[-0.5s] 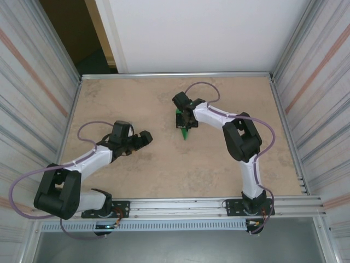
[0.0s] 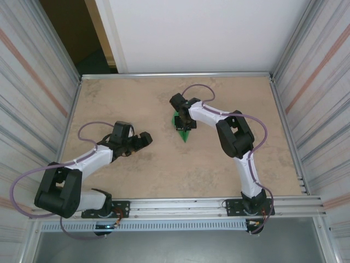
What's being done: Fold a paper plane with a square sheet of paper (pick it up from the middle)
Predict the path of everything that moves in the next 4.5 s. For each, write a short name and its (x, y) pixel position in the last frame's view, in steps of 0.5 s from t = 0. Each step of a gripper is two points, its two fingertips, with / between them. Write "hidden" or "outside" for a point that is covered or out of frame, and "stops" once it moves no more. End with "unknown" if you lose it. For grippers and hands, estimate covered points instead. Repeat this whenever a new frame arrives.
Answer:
robot's left gripper: (137, 147)/(150, 140) (137, 147)/(150, 140) (137, 147)/(150, 140) (137, 146)/(151, 139) (129, 131)/(145, 125) (98, 132)/(117, 125) (97, 130)/(117, 127) (102, 125)/(121, 125) (107, 122)/(126, 123) (107, 122)/(126, 123)
robot's right gripper: (182, 129)/(184, 129) (181, 129)/(185, 129) (180, 129)/(186, 128) (181, 127)/(189, 126) (206, 102)/(222, 104) (258, 120)/(276, 131) (250, 125)/(268, 133) (240, 124)/(258, 129) (238, 119)/(256, 123) (238, 120)/(256, 123)

